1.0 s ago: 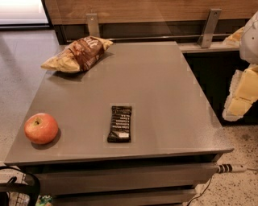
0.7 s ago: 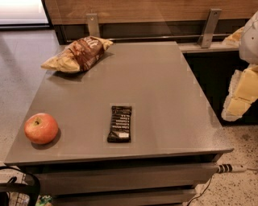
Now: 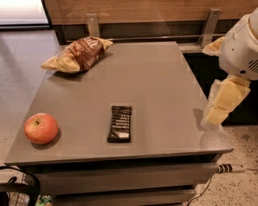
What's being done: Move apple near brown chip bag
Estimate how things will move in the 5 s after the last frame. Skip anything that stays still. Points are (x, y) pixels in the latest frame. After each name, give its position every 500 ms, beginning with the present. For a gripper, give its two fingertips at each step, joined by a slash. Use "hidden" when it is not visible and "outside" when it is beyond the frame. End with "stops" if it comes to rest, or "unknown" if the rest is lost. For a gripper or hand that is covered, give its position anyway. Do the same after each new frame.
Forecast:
robot gripper: (206, 126)/(203, 51) (169, 133)/(169, 63) (137, 136)/(141, 71) (130, 139)/(135, 72) (114, 141)/(122, 73) (94, 143)/(105, 76) (73, 144)/(87, 78) (57, 152)/(71, 84) (43, 160)/(55, 92) (37, 155)/(46, 102) (34, 144)/(39, 113)

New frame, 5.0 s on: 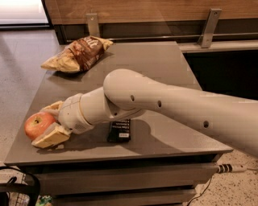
red apple: (41, 128) (39, 129) (37, 130) (56, 112) (87, 86) (104, 74) (116, 67) (123, 61) (121, 56) (116, 51) (114, 50)
robot gripper: (34, 144)/(39, 113) (32, 146)/(37, 114) (31, 148)/(35, 115) (49, 126)/(55, 99) (80, 97)/(85, 77) (98, 84)/(103, 66) (110, 75)/(116, 59) (116, 69)/(122, 54) (114, 63)/(120, 49) (110, 59)/(116, 45) (108, 58)/(114, 43)

